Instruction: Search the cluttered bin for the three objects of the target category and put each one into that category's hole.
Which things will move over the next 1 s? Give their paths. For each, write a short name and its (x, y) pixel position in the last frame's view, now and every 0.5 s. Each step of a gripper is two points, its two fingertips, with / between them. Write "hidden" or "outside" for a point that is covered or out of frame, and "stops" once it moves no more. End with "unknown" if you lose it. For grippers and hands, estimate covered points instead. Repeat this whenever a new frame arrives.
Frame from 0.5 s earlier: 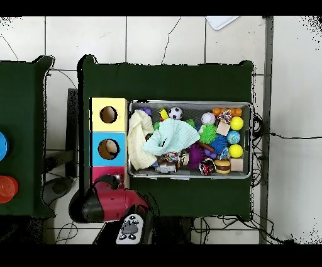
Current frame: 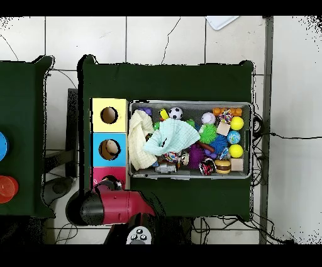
robot gripper: (113, 184)/(105, 185) (115, 189)/(104, 190) (116, 191)/(104, 192)

